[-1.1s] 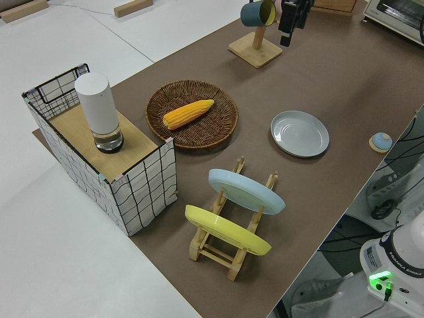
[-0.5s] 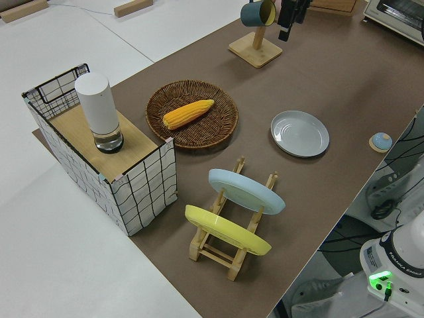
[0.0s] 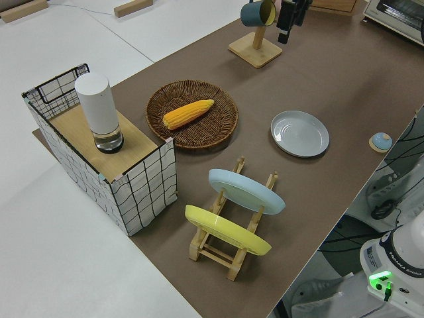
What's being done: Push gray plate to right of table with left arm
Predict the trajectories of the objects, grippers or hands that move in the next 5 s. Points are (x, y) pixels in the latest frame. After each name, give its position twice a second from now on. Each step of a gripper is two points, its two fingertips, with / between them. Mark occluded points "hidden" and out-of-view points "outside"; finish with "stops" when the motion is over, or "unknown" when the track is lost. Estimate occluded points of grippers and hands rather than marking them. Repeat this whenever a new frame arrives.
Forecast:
gray plate: (300, 134) (300, 134) (300, 134) (300, 134) (300, 134) (301, 133) (303, 131) (304, 128) (309, 122) (317, 109) (326, 97)
robot gripper: (282, 42)/(297, 25) (277, 74)/(292, 56) (273, 106)/(287, 88) (271, 133)/(284, 114) (277, 147)/(288, 130) (282, 155)/(291, 141) (287, 151)/(293, 141) (291, 147)/(294, 141) (298, 139)/(300, 136) (309, 126)/(310, 123) (320, 112)/(321, 110)

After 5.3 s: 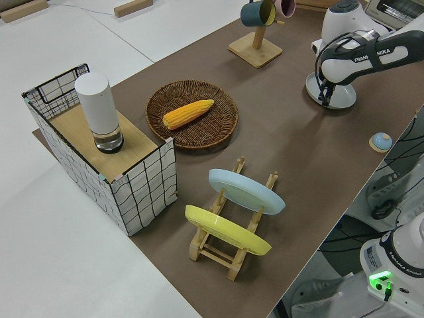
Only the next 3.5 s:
gray plate: (331, 91) (337, 84) (344, 78) (346, 76) stops
robot gripper: (325, 105)/(327, 103) (332, 99)/(335, 97) (340, 93)/(343, 91) (330, 89)/(335, 83) (308, 87)/(318, 74) (291, 79)/(303, 62) (279, 64)/(293, 46) (266, 49)/(282, 30)

